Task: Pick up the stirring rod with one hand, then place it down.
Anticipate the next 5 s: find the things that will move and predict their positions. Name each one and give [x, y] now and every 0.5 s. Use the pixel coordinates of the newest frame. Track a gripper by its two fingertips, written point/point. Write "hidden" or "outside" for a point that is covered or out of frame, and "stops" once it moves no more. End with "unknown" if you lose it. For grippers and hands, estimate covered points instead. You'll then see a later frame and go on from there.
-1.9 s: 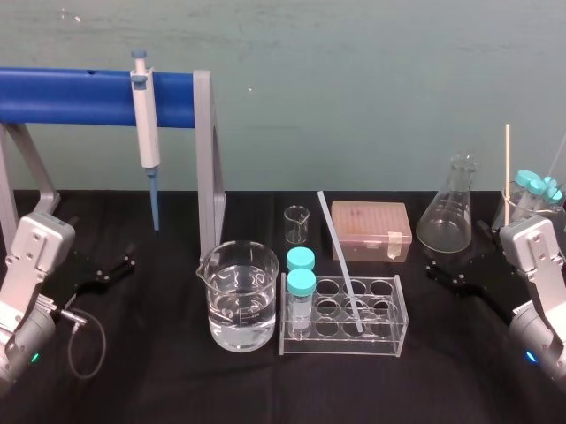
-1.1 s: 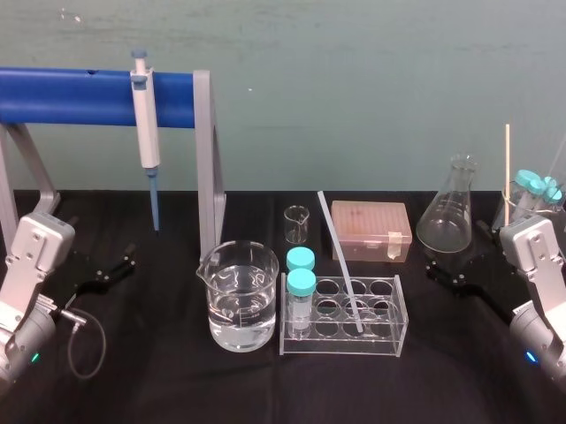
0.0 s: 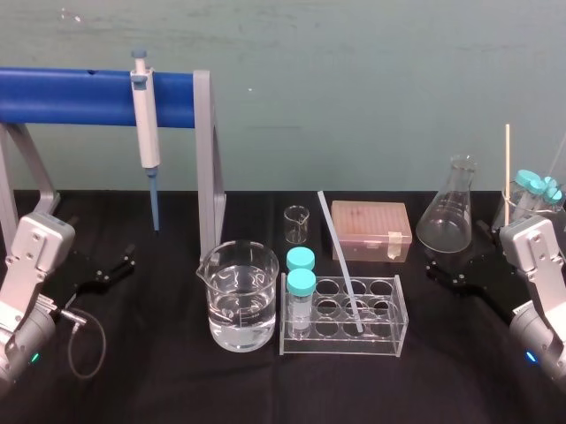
robot's right gripper: [426, 251]/[474, 226] [426, 251]/[474, 226] [400, 226]/[447, 205] [329, 204]/[371, 184] [304, 212]/[345, 194] [305, 227]/[346, 209] [305, 231]/[346, 213] [307, 229]/[343, 213] [316, 225]/[334, 217] [326, 223]/[330, 221] [324, 213]/[328, 211]

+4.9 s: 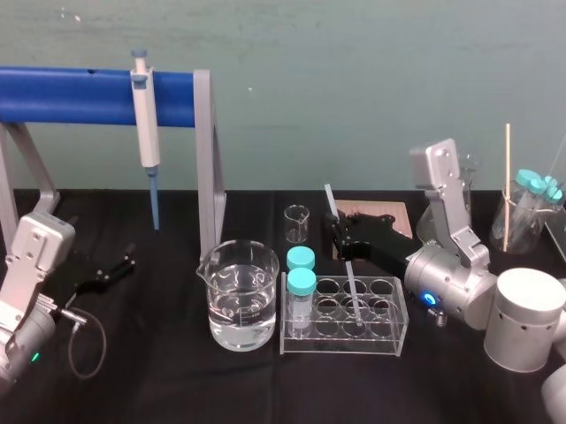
white stirring rod: [345, 255] [349, 237] [376, 178] [387, 170] [399, 161] [407, 154] [407, 158] [406, 162] [406, 167] [395, 178] [374, 208]
robot's right gripper: [325, 218]/[329, 217] [331, 201]/[336, 199] [367, 136]/[372, 134] [399, 101]/[404, 99] [398, 107]/[403, 105] [396, 114]/[401, 112] [393, 118]/[398, 116] [393, 120]/[398, 118] [394, 127]/[398, 125] [383, 137]/[387, 134] [358, 177]/[361, 173]

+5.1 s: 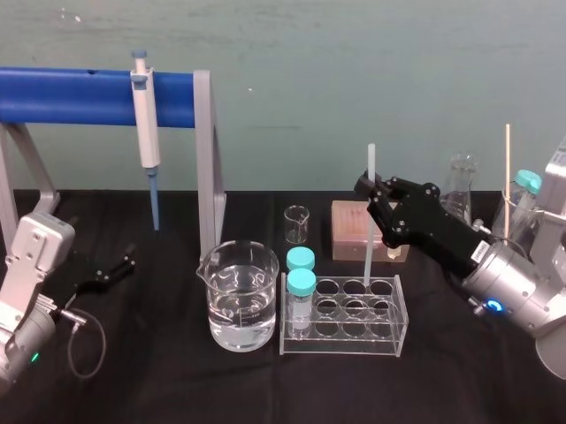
white stirring rod: [371, 215] [363, 216] [355, 227] [350, 241] [347, 253] [350, 254] [352, 255] [346, 259] stops
robot's right gripper: [356, 180]/[359, 177] [350, 182]/[354, 179] [341, 191]/[344, 188] [331, 213]/[334, 210] [331, 222]/[334, 219] [335, 223]/[339, 220] [337, 223]/[340, 221] [327, 227]/[343, 215] [318, 233]/[351, 209] [392, 198]/[440, 185] [411, 247]/[459, 238]

